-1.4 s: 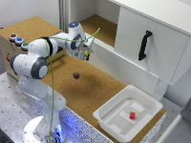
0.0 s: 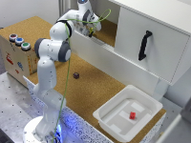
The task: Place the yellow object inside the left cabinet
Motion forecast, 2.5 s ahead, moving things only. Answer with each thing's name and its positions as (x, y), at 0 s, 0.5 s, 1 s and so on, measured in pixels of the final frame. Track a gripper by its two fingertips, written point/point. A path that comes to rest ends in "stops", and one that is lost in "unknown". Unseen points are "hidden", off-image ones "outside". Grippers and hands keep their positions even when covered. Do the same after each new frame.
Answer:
gripper: (94, 29)/(91, 28) (95, 28)/(91, 27) (95, 29)/(89, 26) (91, 40)/(85, 35) (87, 55)/(80, 50) (83, 65)/(74, 61)

